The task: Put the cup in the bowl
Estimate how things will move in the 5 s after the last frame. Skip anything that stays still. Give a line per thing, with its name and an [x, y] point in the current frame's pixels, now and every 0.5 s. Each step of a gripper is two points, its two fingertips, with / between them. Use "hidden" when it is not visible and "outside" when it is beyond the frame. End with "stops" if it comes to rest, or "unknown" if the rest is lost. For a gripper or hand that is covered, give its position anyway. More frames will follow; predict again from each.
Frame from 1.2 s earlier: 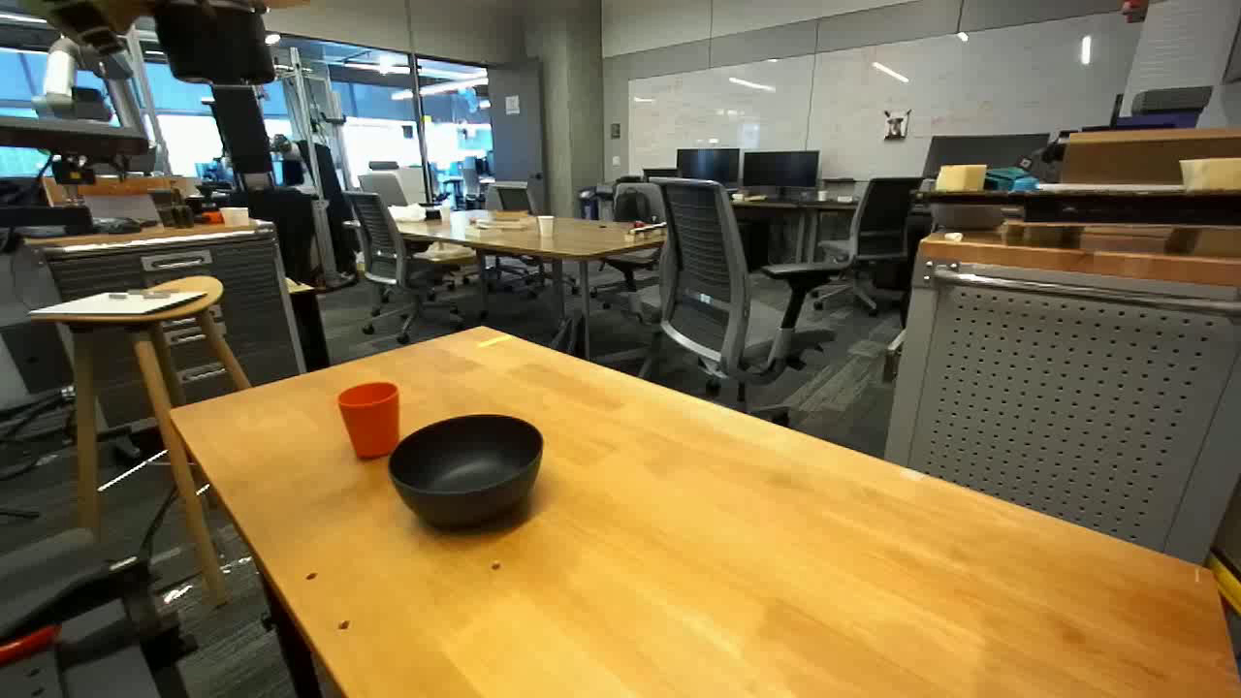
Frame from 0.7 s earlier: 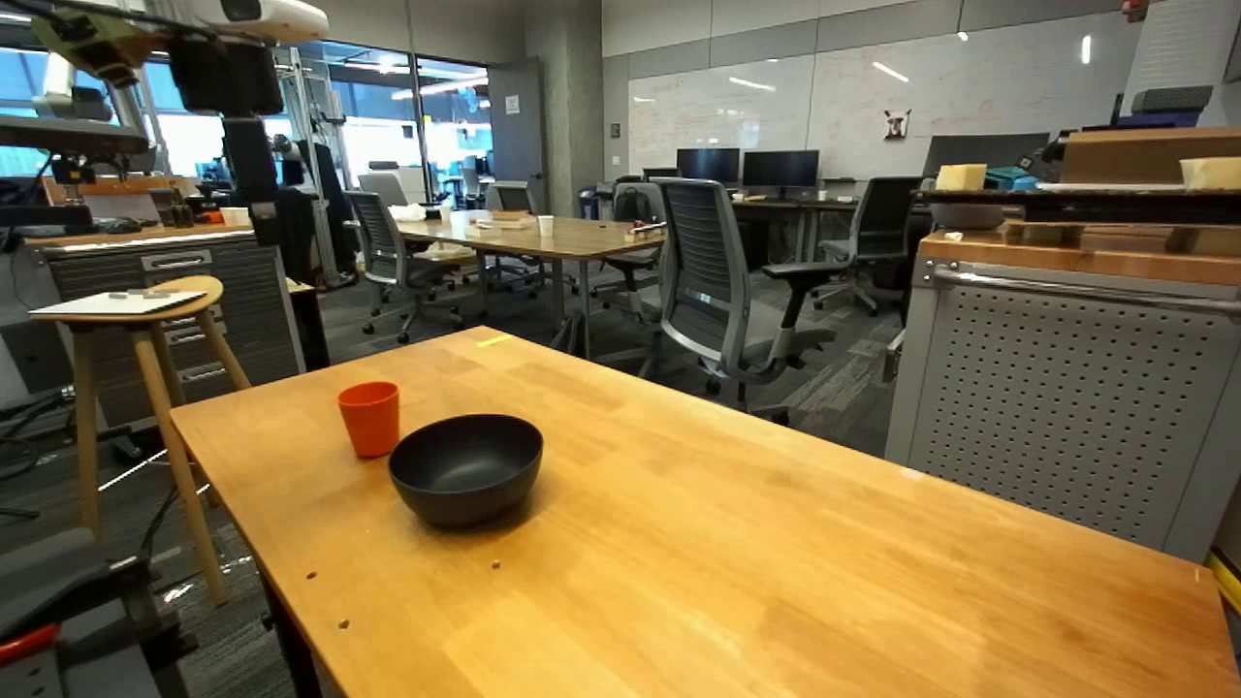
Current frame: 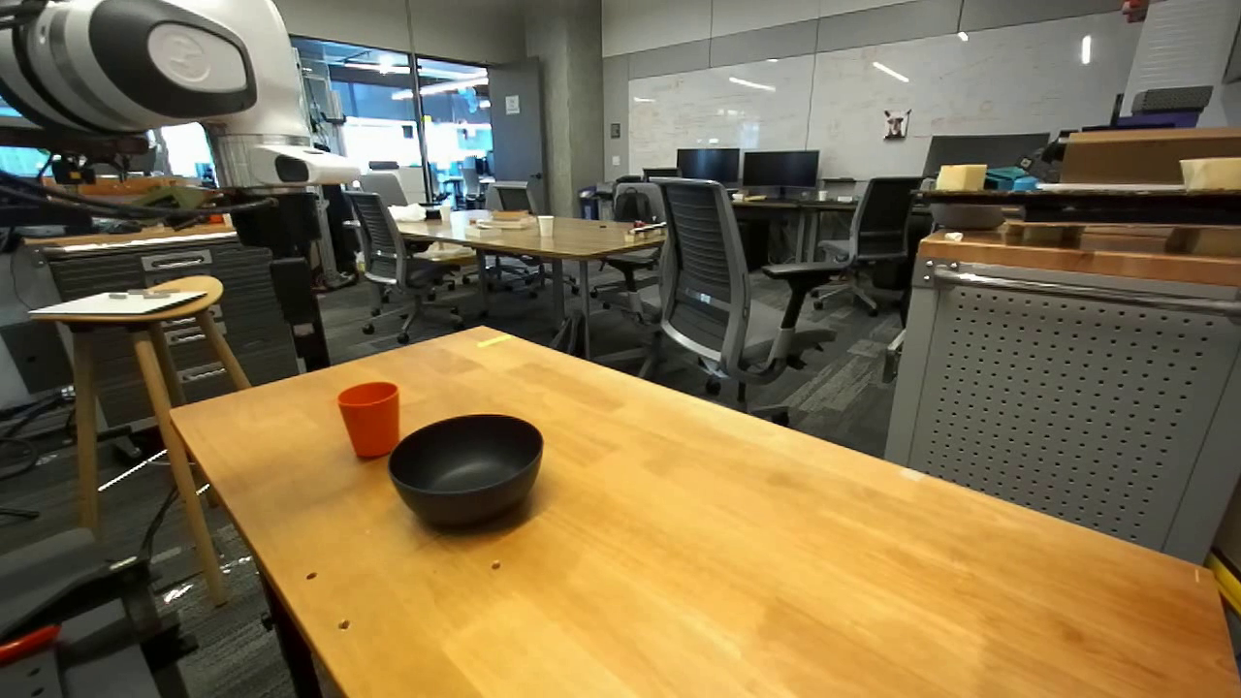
orange cup: [370, 419] [370, 419] [370, 419] [386, 395] [407, 363] [427, 337] [429, 392] [432, 447] [438, 458] stops
gripper: [311, 355]/[305, 338] [345, 402]/[336, 383] [372, 420]/[360, 404] [386, 437]/[381, 430] [393, 420]/[392, 419] [440, 340]/[439, 340] [488, 371]/[489, 370] [429, 469]/[430, 467] [433, 473]/[436, 466] [462, 388]/[460, 369] [431, 280]/[423, 269]

